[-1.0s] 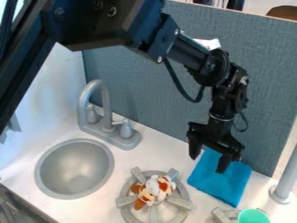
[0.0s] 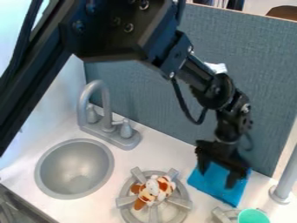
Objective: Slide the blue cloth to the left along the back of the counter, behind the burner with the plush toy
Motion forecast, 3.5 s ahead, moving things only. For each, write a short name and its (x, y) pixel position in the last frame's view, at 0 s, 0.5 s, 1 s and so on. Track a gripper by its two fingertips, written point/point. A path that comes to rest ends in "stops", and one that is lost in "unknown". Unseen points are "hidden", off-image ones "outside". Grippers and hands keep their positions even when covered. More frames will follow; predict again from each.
blue cloth: (220, 176) (220, 176) (218, 175) (199, 165) (185, 154) (169, 151) (153, 152) (154, 152)
black robot gripper: (202, 174)/(229, 188) (200, 176)/(225, 190) (196, 177)/(220, 192) (179, 166)/(202, 181) (166, 153)/(186, 166) (150, 150)/(171, 165) (133, 155)/(155, 168) (133, 155)/(156, 168)

